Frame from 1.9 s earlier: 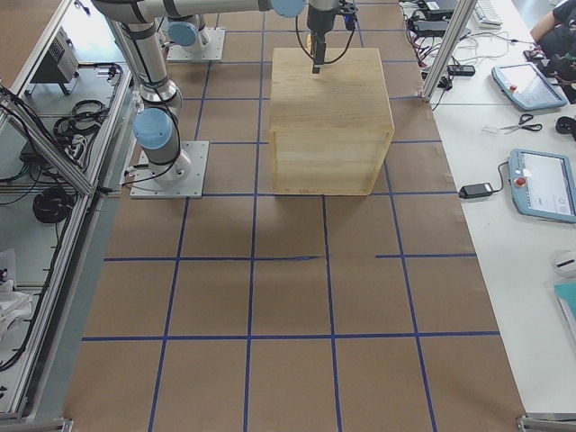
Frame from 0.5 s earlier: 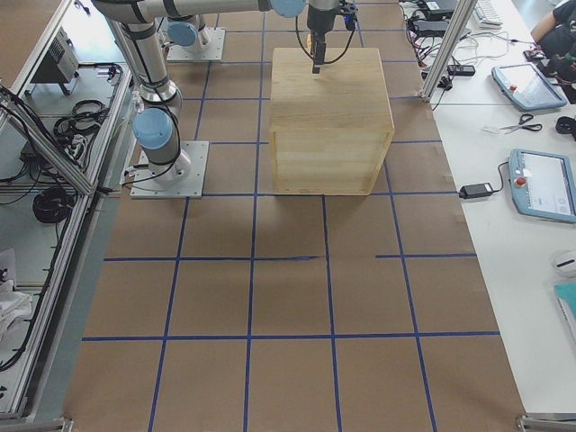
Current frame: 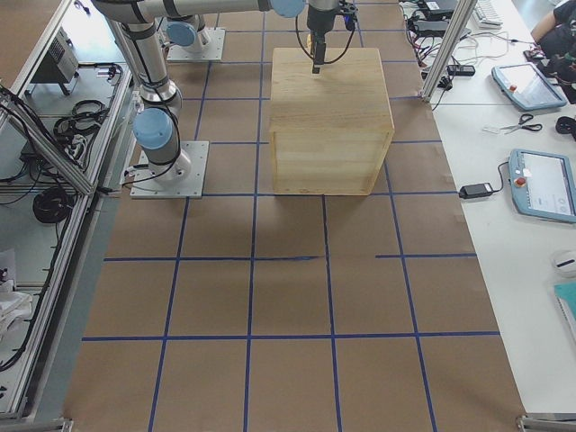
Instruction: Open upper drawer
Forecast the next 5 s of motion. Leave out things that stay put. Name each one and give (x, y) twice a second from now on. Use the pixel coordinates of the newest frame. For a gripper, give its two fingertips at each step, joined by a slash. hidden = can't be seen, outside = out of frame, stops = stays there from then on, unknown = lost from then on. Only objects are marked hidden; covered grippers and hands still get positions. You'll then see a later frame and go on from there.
robot's left gripper: outside (317, 4)/(320, 13) (325, 25)/(328, 32) (327, 41)/(331, 47) (324, 52)/(328, 59) (321, 58)/(325, 64) (320, 60)/(323, 66) (319, 61)/(323, 67) (320, 62)/(323, 68) (322, 68)/(325, 73) (322, 68)/(325, 74)

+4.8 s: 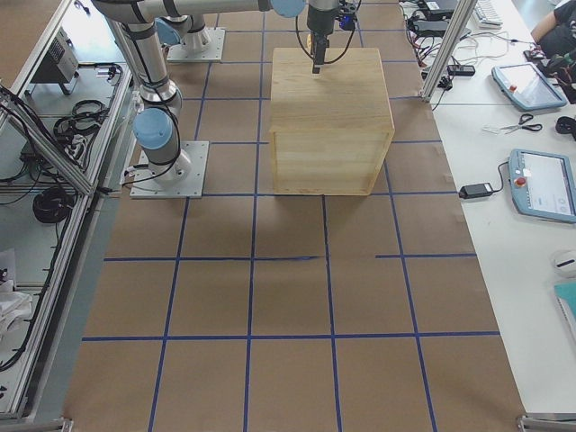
robot's left gripper: (322, 69)/(325, 74) (322, 67)/(325, 74) (320, 59)/(324, 65) (320, 60)/(324, 66) (320, 63)/(325, 70) (322, 62)/(326, 69) (323, 57)/(327, 65) (323, 53)/(328, 62) (325, 49)/(330, 58) (326, 44)/(331, 53) (327, 39)/(331, 49)

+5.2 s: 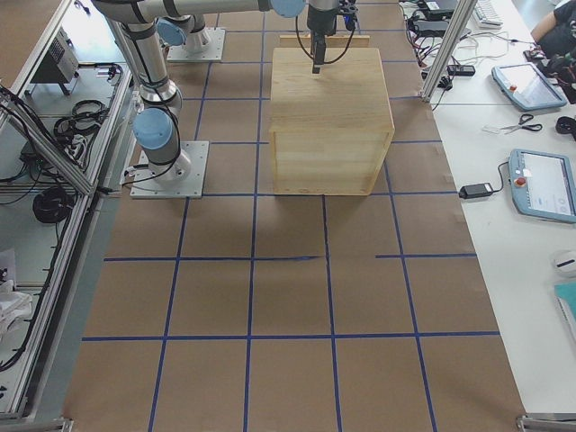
wooden upper drawer: (325, 71) (325, 71) (325, 71) (325, 71) (325, 71) (325, 70) (325, 69) (325, 67) (325, 65) (325, 63) (324, 60)

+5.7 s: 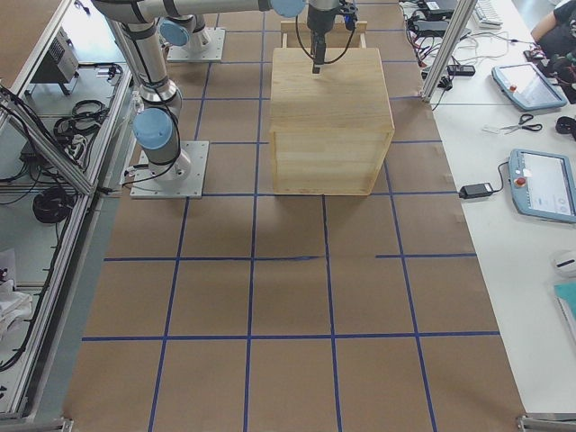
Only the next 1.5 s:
robot's left gripper: (327, 24)/(330, 35) (323, 14)/(326, 25) outside/(325, 0) outside

